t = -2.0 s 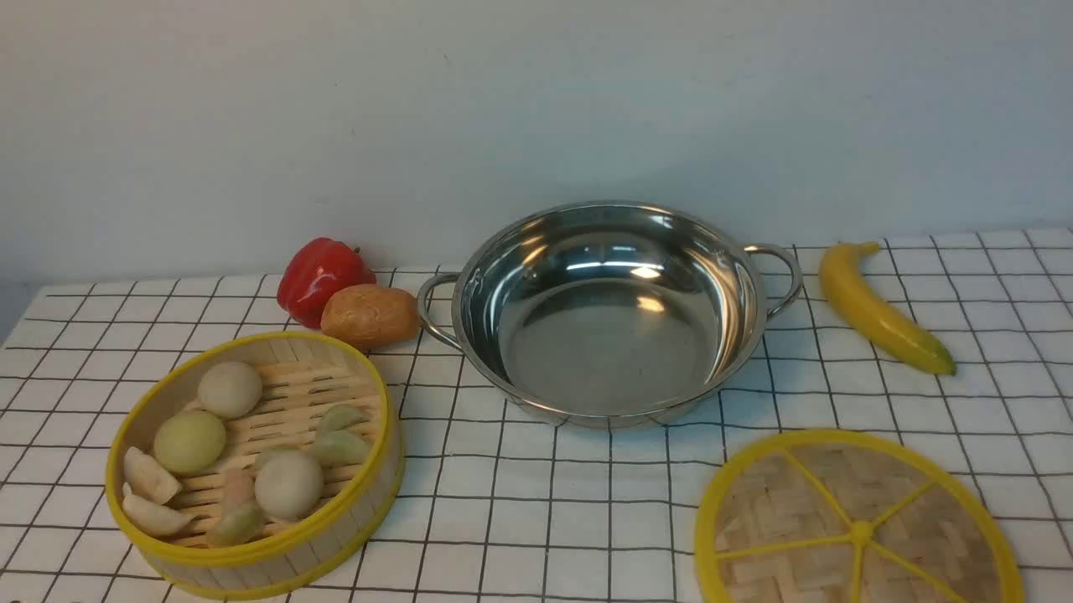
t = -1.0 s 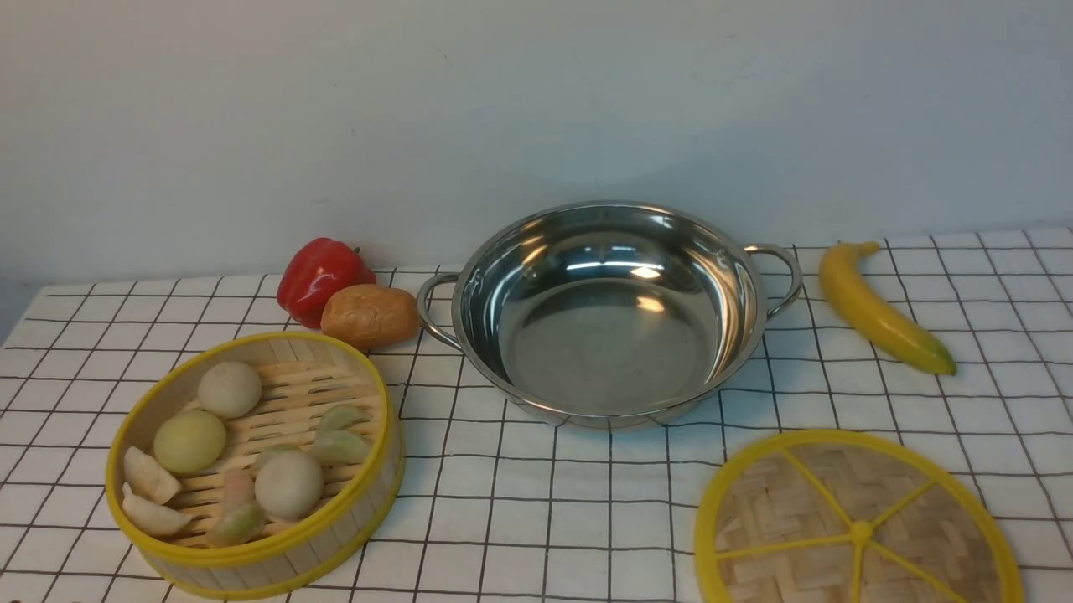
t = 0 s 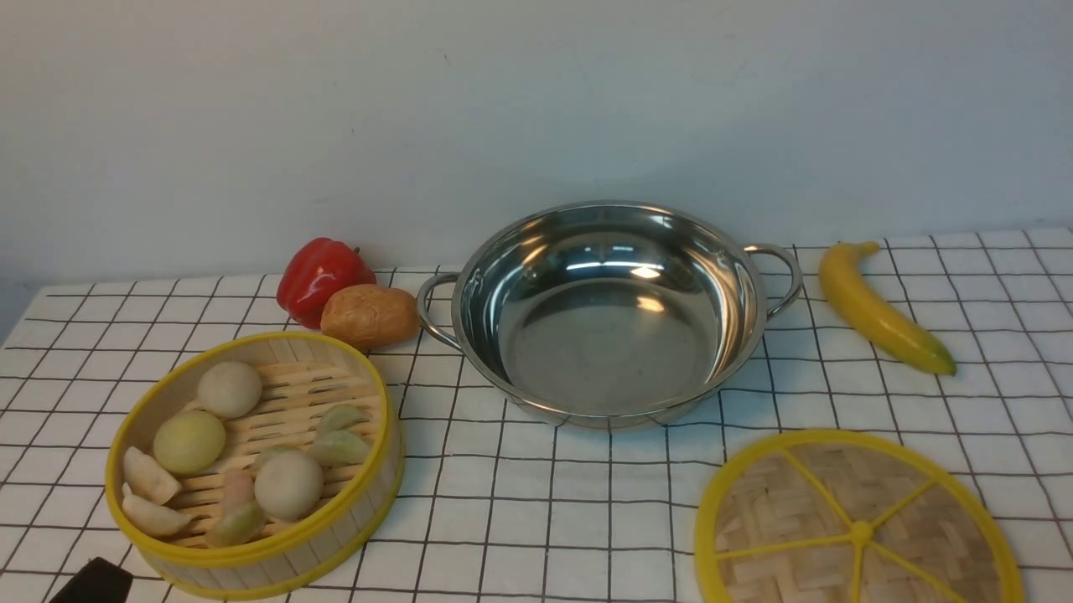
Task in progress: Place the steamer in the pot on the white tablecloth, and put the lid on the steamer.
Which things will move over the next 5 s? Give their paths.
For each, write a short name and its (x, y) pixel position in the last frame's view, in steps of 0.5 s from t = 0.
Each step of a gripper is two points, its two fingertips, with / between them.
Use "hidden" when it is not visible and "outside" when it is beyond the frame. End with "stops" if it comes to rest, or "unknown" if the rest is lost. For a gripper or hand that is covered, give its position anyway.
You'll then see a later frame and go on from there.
bamboo steamer with dumplings: (255, 464) (255, 464) (255, 464) (255, 464) (255, 464) (255, 464) (255, 464) (234, 434) (183, 360) (412, 257) (617, 288)
robot's left gripper: (94, 598)/(111, 580) outside outside (32, 282)/(72, 272) (22, 374)/(60, 374) (118, 388)/(147, 398) (129, 401)/(157, 411) (150, 420)/(156, 422) (45, 325)/(52, 326) (335, 204)/(340, 205) (511, 236)/(516, 237)

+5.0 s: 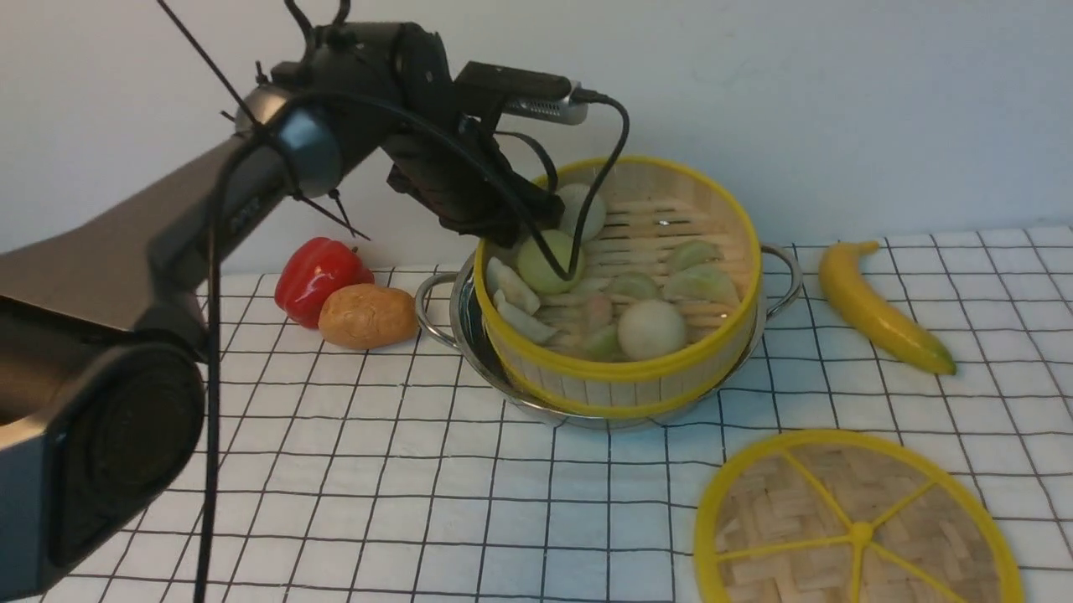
bamboo steamer with dumplings: (617, 288) (605, 293) (604, 307) stops
yellow-rimmed woven lid: (860, 543) (860, 543) (860, 543) (860, 543) (860, 543) (860, 543) (860, 543) (860, 543) (860, 543) (875, 553) (766, 372)
robot's left gripper: (511, 236)/(516, 237) (505, 248)/(510, 249) (508, 271)/(515, 273) (492, 251)/(534, 262) (389, 159)/(425, 175) (361, 167)/(361, 167) (172, 305)/(172, 305) (121, 444)/(122, 444) stops
robot's right gripper: outside outside outside outside (1012, 367)/(1044, 372) (738, 532)/(767, 523) (828, 498)/(864, 488) (850, 534)/(885, 522) (842, 528)/(876, 516) (864, 547)/(886, 538) (770, 334)/(793, 327)

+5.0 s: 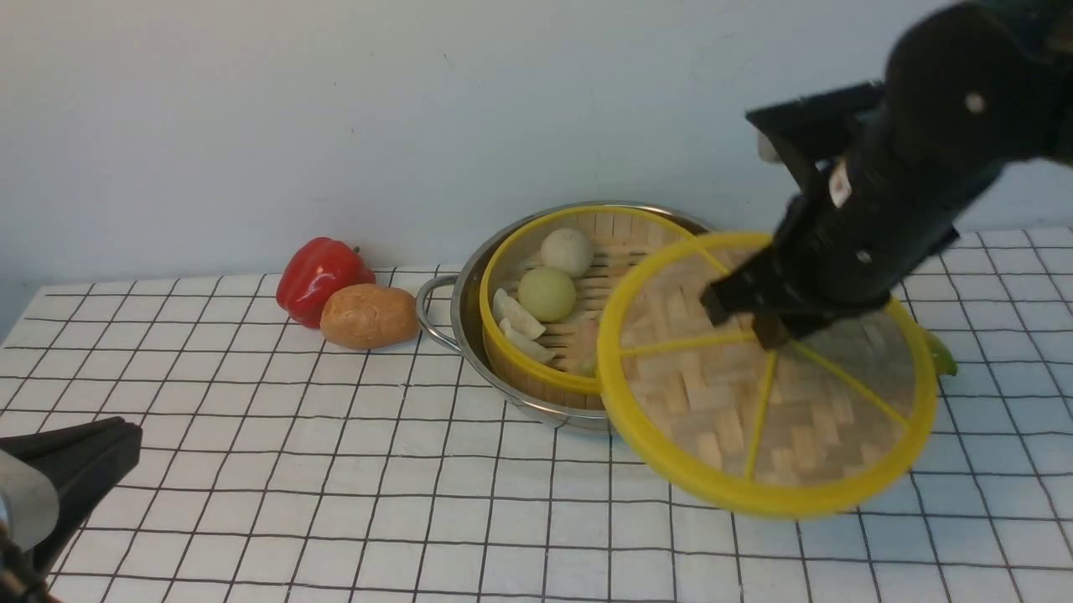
yellow-rimmed woven lid: (766, 372) (609, 258) (599, 236) (601, 226) (634, 260) (629, 278) (616, 282) (610, 285) (609, 285) (605, 295) (605, 295)
robot's right gripper: (770, 334)/(793, 327) (611, 226)/(629, 221) (605, 232)/(623, 227) (610, 201)/(630, 196) (639, 240)/(657, 234) (627, 245)/(645, 238) (615, 253)/(632, 246) (607, 250)/(623, 243) (604, 249)/(620, 241) (597, 262)/(613, 254) (597, 260)/(613, 252)

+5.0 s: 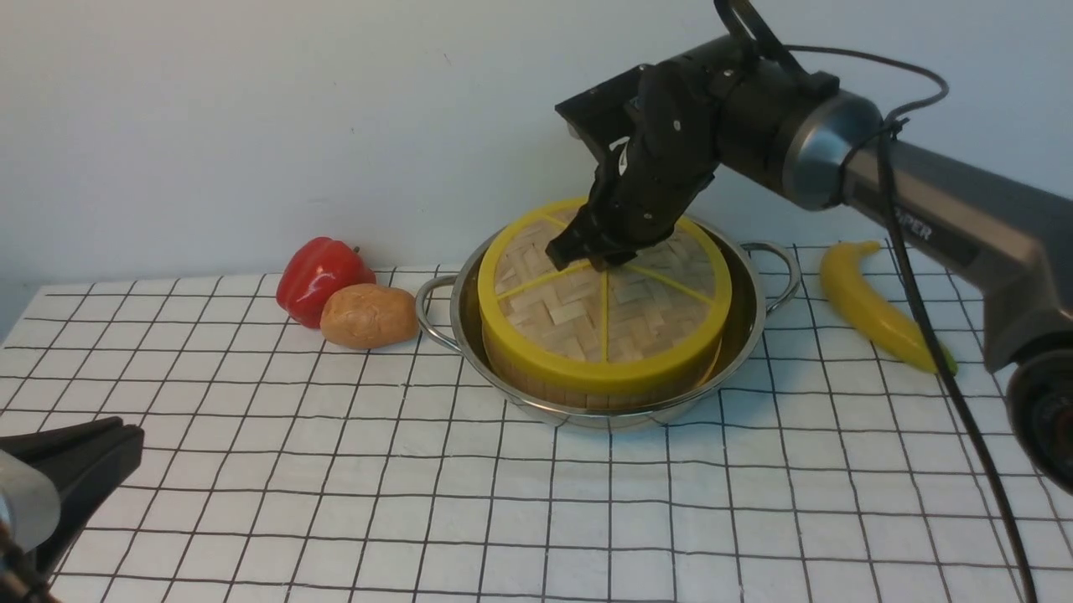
robot's left gripper: (118, 442)/(126, 447) (118, 442)/(126, 447) (118, 444)/(127, 448) (118, 445)/(127, 450) (116, 444)/(129, 451) (109, 414)/(127, 423) (84, 338)/(108, 349) (81, 336)/(111, 350) stops
robot's right gripper: (597, 260)/(613, 252) (597, 256)/(612, 248) (589, 257)/(618, 242) (603, 189)/(656, 163) outside outside (999, 212)/(999, 212) (1008, 200)/(1014, 197) outside outside outside

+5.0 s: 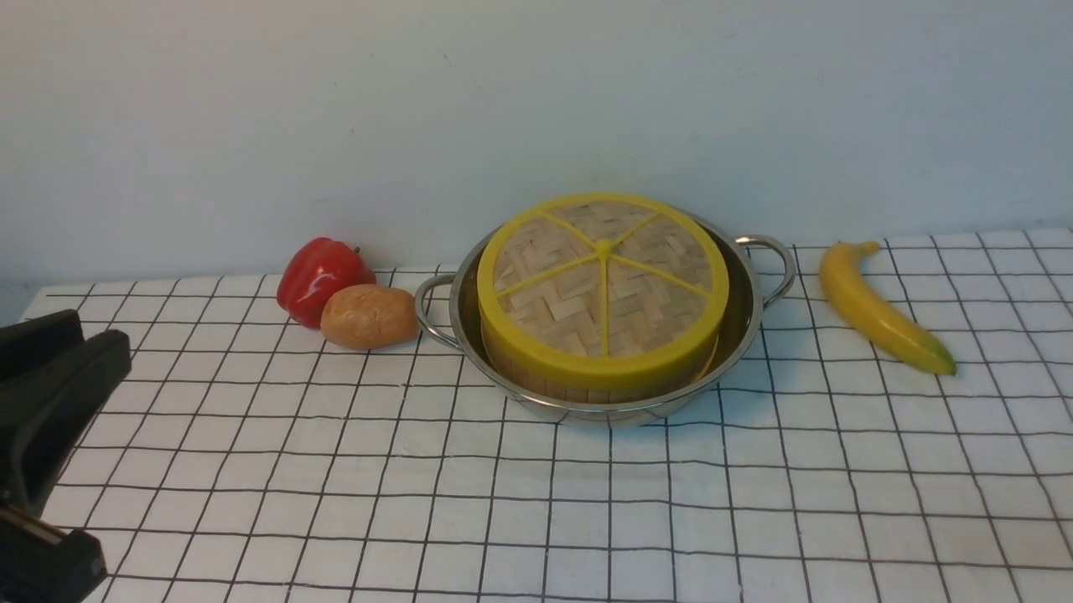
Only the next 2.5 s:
robot's left gripper: (75, 333)/(116, 352) (41, 336)/(89, 358) outside/(36, 571) (5, 595)/(63, 600) stops

